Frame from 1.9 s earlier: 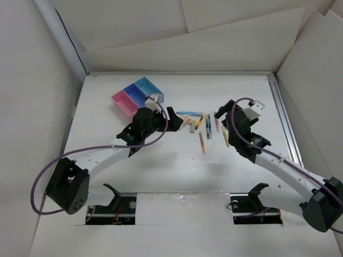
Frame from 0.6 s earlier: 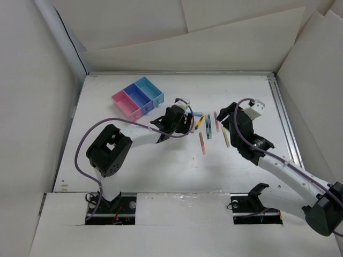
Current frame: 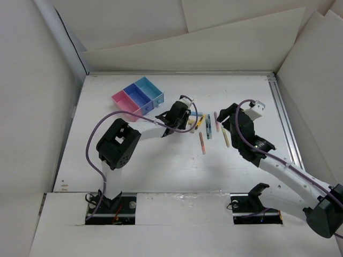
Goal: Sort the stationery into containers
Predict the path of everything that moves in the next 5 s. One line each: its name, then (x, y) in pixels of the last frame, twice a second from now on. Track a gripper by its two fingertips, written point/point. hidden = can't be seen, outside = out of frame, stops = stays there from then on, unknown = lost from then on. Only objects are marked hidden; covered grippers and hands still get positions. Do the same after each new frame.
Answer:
pink mini stapler: hidden (183, 119) hidden hidden hidden hidden hidden (129, 110) stops
robot's left gripper: (181, 121)/(185, 123) (180, 123)/(183, 125) (147, 94)/(150, 92) (125, 100)/(128, 97) (122, 105)/(124, 103) (121, 107)/(126, 103) (126, 99)/(130, 96) (179, 121)/(185, 121) (190, 125)/(197, 126) (191, 127)/(196, 128) (193, 129)/(195, 129)
robot's right gripper: (222, 110)/(232, 116) (222, 110)/(232, 116) (222, 111)/(232, 116) (219, 112)/(229, 117) (217, 113)/(227, 118) (216, 114)/(227, 119) (221, 116)/(222, 116) (224, 115)/(224, 115) (224, 114)/(228, 116) stops

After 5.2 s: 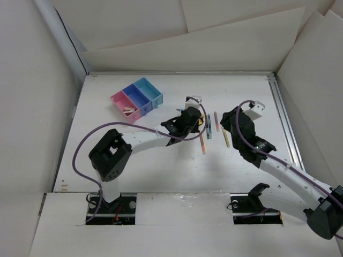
white staple box: (183, 115) (183, 115) (183, 115) (183, 115) (183, 115) (183, 115) hidden hidden hidden (136, 99) (126, 102)
robot's left gripper: (195, 123)/(197, 124) (157, 102)/(159, 101) (127, 101)/(129, 99) (123, 104)/(125, 102) (122, 107)/(127, 103) (133, 113)/(138, 108) (136, 126)/(144, 122) (137, 122)/(145, 120) (133, 118)/(141, 118) (121, 116)/(128, 118) (122, 118)/(130, 119)
robot's right gripper: (225, 113)/(229, 116) (223, 113)/(228, 116) (220, 114)/(225, 117) (217, 115)/(222, 117) (205, 118)/(208, 119) (185, 114)/(199, 118) (178, 115)/(191, 117) (179, 114)/(187, 116) (176, 112)/(185, 114) (135, 100)/(144, 101) (125, 103)/(132, 104)

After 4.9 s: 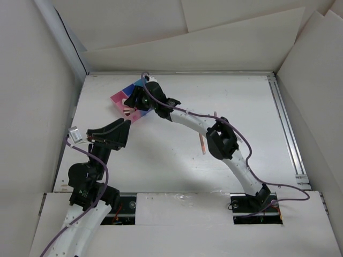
robot's left gripper: (122, 117)/(130, 119) (123, 118)/(130, 119) (129, 116)/(134, 116) (143, 121)/(148, 119) (155, 124)/(166, 121) (186, 119)/(197, 120) (187, 120)/(196, 121) (189, 121)/(196, 122) (185, 122)/(190, 122) (138, 93)/(143, 89) (126, 102)/(130, 99)
robot's right gripper: (125, 103)/(133, 105) (122, 101)/(132, 105) (158, 103)/(158, 103) (189, 115)/(198, 117) (194, 109)/(203, 112) (225, 104)/(226, 104) (226, 109)/(232, 112) (224, 109)/(230, 112) (224, 109)/(230, 112) (223, 109)/(229, 112) (219, 111)/(225, 114)

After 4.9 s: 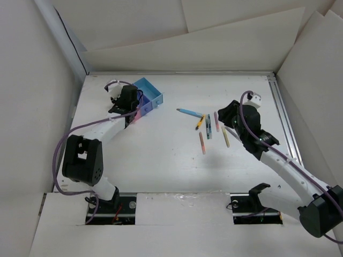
yellow utility knife: (200, 122) (200, 122) (200, 122) (200, 122) (200, 122) hidden hidden hidden (136, 90) (137, 91) (137, 98)
robot's left gripper: (127, 103)/(131, 99) (124, 107)/(128, 102) (125, 105)/(132, 99) (186, 119)/(192, 119) (197, 115)/(206, 118) (198, 120)/(203, 123) (199, 124)/(202, 125) (199, 114)/(201, 115) (145, 93)/(148, 92) (135, 92)/(137, 90) (134, 97)/(136, 95)
robot's right gripper: (219, 110)/(226, 113) (218, 111)/(225, 114) (220, 114)/(222, 115) (227, 111)/(227, 111) (228, 109)/(231, 111) (228, 109)/(232, 111) (228, 109)/(232, 111) (228, 110)/(232, 112) (227, 110)/(231, 112) (225, 110)/(229, 113) (223, 111)/(228, 113)

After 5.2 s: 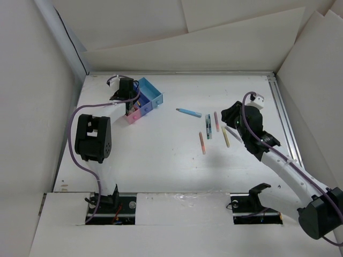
robot's left gripper: (133, 99)/(136, 95) (148, 90)/(152, 87) (189, 111)/(193, 109) (191, 115)/(199, 112) (190, 114)/(198, 111) (178, 115)/(185, 112) (174, 117)/(180, 114) (178, 118)/(185, 116) (180, 118)/(187, 115) (182, 115)/(189, 112) (187, 110)/(193, 109)
robot's right gripper: (223, 111)/(228, 113) (221, 116)/(221, 116) (224, 113)/(224, 113) (225, 111)/(226, 112) (224, 111)/(225, 112) (221, 111)/(226, 113) (207, 108)/(207, 108) (201, 106)/(201, 106) (199, 111)/(199, 111) (198, 120)/(198, 120) (210, 106)/(214, 107)

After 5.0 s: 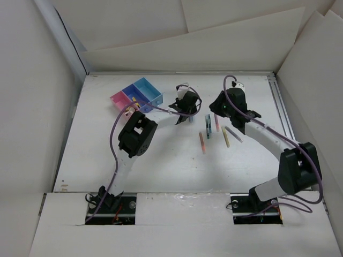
blue pen-shaped cutter: (189, 110) (186, 111) (185, 112) (184, 112) hidden hidden hidden (138, 96) (139, 98) stops
robot's left gripper: (187, 110)/(193, 109) (186, 109)/(188, 109) (182, 109)/(184, 109) (179, 113)/(185, 112) (180, 115)/(182, 115) (174, 102)/(176, 102) (135, 91)/(137, 89) (135, 96)/(137, 94) (134, 97)/(139, 93) (199, 126)/(200, 126) (198, 141)/(203, 142)
robot's right gripper: (210, 106)/(214, 107) (213, 102)/(221, 105) (213, 104)/(222, 108) (212, 105)/(221, 109) (211, 106)/(220, 109) (211, 106)/(221, 110) (211, 107)/(220, 111) (210, 108)/(220, 111) (214, 114)/(215, 114) (225, 123)/(225, 123) (228, 129)/(232, 130)

